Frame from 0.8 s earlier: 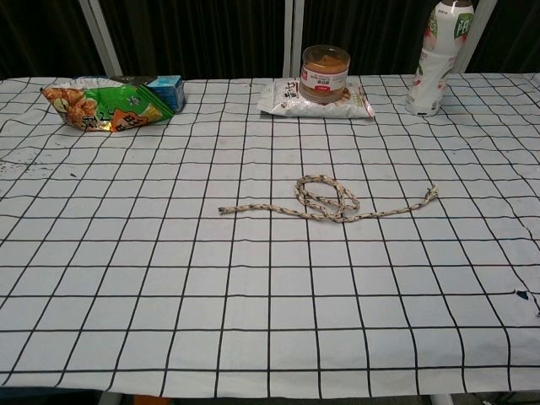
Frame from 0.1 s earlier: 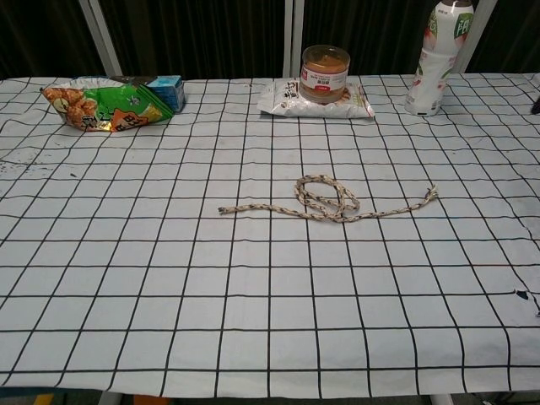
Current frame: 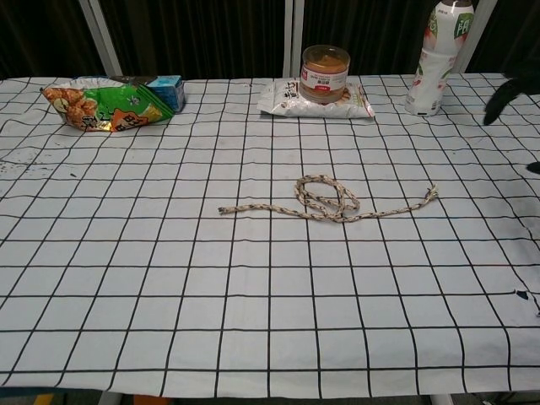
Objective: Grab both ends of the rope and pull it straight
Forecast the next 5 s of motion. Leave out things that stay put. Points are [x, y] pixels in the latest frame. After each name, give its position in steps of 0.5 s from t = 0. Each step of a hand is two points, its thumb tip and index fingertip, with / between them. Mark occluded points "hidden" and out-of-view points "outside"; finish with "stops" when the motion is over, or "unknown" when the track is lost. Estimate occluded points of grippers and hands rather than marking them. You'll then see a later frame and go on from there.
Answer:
left robot hand: outside outside outside outside outside outside [164, 181]/[189, 140] [207, 191]/[223, 164] [240, 204]/[249, 188] [248, 210]/[252, 198] [250, 211]/[251, 202]
right robot hand: [527, 167]/[486, 123] [423, 202]/[401, 181] [413, 214]/[402, 197] [408, 212]/[400, 203] [408, 211]/[402, 206] [405, 200]/[400, 197] [399, 182]/[394, 179] [399, 174]/[394, 171] stops

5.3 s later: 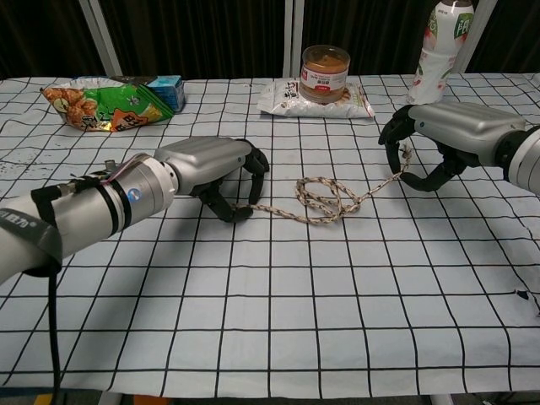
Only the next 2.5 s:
beige braided rope: [325, 198] [326, 198] [327, 186] [315, 181] [312, 182] [311, 192]
left robot hand: [251, 210]/[252, 203] [251, 208]/[251, 203] [184, 175]/[185, 170] [89, 165]/[89, 159] [78, 178]/[78, 173] [82, 192]/[91, 165]
right robot hand: [401, 175]/[397, 172] [403, 175]/[398, 172] [458, 141]/[453, 137] [538, 124]/[538, 119] [538, 172]/[538, 166] [538, 180]/[525, 152]

